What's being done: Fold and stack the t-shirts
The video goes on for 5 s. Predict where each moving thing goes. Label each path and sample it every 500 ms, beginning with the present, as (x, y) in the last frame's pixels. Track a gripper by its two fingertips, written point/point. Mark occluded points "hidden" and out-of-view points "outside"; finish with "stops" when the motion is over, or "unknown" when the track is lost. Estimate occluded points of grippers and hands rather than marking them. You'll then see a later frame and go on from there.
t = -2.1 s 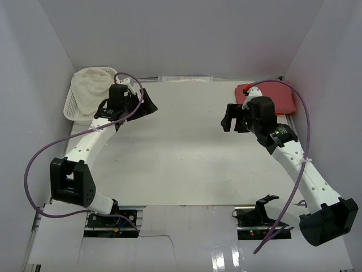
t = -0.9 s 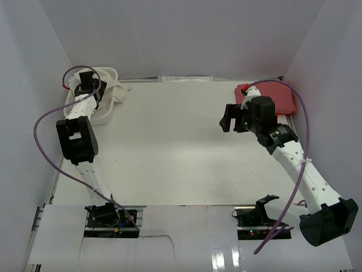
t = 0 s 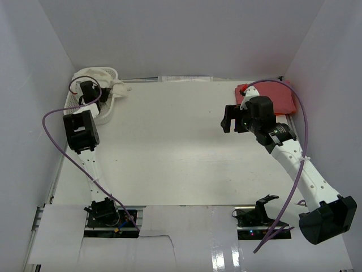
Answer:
cream t-shirt: (100, 86) (116, 78) (125, 94) (137, 112) (155, 138) (171, 177) stops
white perforated basket: (90, 96) (92, 96) (101, 101) (107, 104) (107, 105) (107, 105) (107, 105) (106, 102) (102, 95) (100, 92) (100, 93)
robot's left gripper: (110, 89)/(110, 89) (120, 65)/(120, 65) (138, 102)/(138, 102) (139, 77)/(139, 77) (149, 99)/(149, 99) (140, 120)/(156, 115) (124, 147)/(142, 142) (119, 135)/(135, 126) (118, 123)/(130, 113) (119, 126)/(131, 115) (145, 102)/(159, 94)
robot's right gripper: (222, 123)/(240, 121) (221, 123)/(238, 121) (218, 126)/(235, 123) (217, 126)/(234, 123) (217, 126)/(234, 123) (218, 125)/(235, 122) (217, 125)/(234, 123) stops

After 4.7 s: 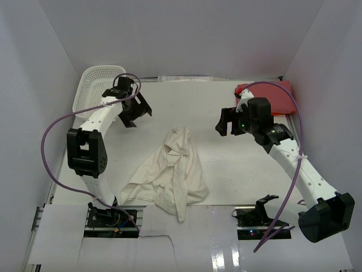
white perforated basket: (100, 93) (100, 93) (92, 94) (87, 95) stops
robot's left gripper: (135, 125)/(150, 115) (148, 94)/(162, 88) (127, 94)/(139, 86) (123, 89)/(135, 81) (134, 93)/(150, 86) (117, 125)/(134, 117) (114, 129)/(132, 122) stops
robot's right gripper: (216, 127)/(233, 124) (216, 127)/(232, 124) (218, 126)/(234, 124) (217, 126)/(233, 123) (201, 140)/(216, 135) (185, 151)/(198, 147) (178, 147)/(178, 147) (206, 97)/(216, 100) (188, 134)/(204, 129) (218, 142)/(235, 139) (224, 142)/(239, 139)

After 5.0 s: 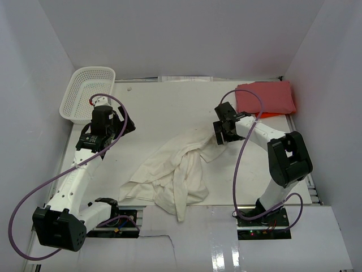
cream t-shirt: (175, 171) (175, 171) (174, 167) (175, 162) (182, 163) (184, 169) (181, 175) (182, 174) (183, 174) (181, 172) (191, 155)
robot's left gripper: (115, 130)/(132, 123) (115, 130)/(133, 123) (116, 131)/(133, 124) (120, 130)/(137, 124) (123, 130)/(140, 125) (122, 132)/(139, 126) (107, 137)/(120, 124) (96, 144)/(103, 127) (93, 153)/(97, 135) (93, 152)/(97, 134) (102, 144)/(110, 129)
robot's right gripper: (224, 143)/(240, 139) (225, 139)/(225, 139) (202, 113)/(202, 113) (216, 79)/(216, 79) (248, 116)/(248, 116) (227, 128)/(244, 125) (178, 176)/(188, 166) (151, 177)/(158, 164) (141, 177)/(145, 164) (142, 168)/(142, 168) (204, 89)/(204, 89)

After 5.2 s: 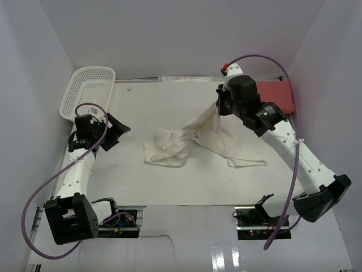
cream t-shirt: (200, 142) (200, 158) (202, 167) (203, 169) (203, 169) (203, 169) (203, 165) (206, 149) (222, 153) (224, 151) (225, 147)
robot's left gripper: (118, 140)/(129, 128) (120, 138)/(132, 128) (123, 139)/(135, 130) (124, 139)/(137, 130) (125, 139)/(137, 131) (125, 140)/(137, 131) (126, 140)/(139, 132) (142, 131)/(156, 128) (181, 123)/(188, 128) (218, 127)/(217, 139) (211, 125)/(213, 138)
robot's right gripper: (217, 103)/(217, 103) (205, 192)/(205, 192) (200, 190)/(212, 188) (222, 194)/(233, 194) (226, 193)/(235, 194) (222, 192)/(228, 192) (214, 172)/(214, 172) (220, 101)/(220, 101) (244, 100)/(244, 100) (236, 98)/(236, 98) (237, 96)/(237, 96)

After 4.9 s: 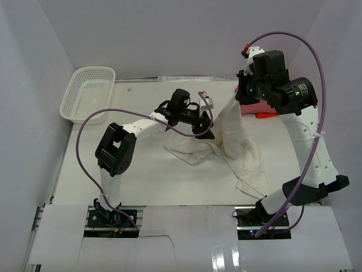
cream t-shirt: (225, 147) (225, 147) (221, 142) (204, 121) (192, 121) (190, 125) (193, 129) stops
robot's left gripper: (213, 126)/(215, 137) (213, 115)/(217, 128) (218, 119)/(218, 119) (192, 86)/(192, 86) (191, 127)/(191, 127) (179, 109)/(190, 112) (159, 127)/(176, 135) (148, 116)/(161, 117) (149, 121)/(160, 122) (150, 127)/(157, 127) (154, 129)/(154, 129)
robot's right gripper: (237, 96)/(237, 96) (235, 97)/(235, 97) (234, 97)/(234, 97) (213, 93)/(213, 93) (234, 98)/(234, 98) (244, 93)/(244, 93) (251, 94)/(251, 94) (253, 99)/(253, 99) (250, 101)/(250, 101) stops

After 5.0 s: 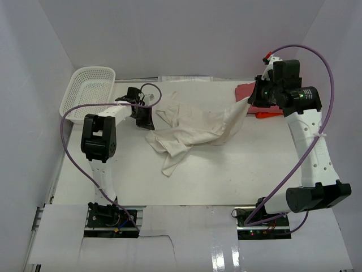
cream t-shirt: (193, 129) (191, 116) (180, 121) (182, 127) (213, 132) (224, 184) (190, 186) (187, 121) (186, 97) (182, 121) (188, 137)
robot's left gripper: (154, 129)/(154, 129) (154, 87)/(154, 87) (118, 87)/(118, 87) (105, 61)/(105, 61) (85, 81)/(85, 81) (61, 98)/(61, 98) (120, 104)/(120, 104) (131, 49)/(131, 49) (108, 83)/(108, 83) (119, 116)/(119, 116) (108, 104)/(108, 104)
robot's right gripper: (250, 101)/(250, 101) (239, 92)/(239, 92) (258, 95)/(258, 95) (280, 61)/(280, 61) (298, 98)/(298, 98) outside (248, 103)/(248, 103) (240, 25)/(240, 25) (247, 79)/(247, 79) (246, 118)/(246, 118) (268, 116)/(268, 116)

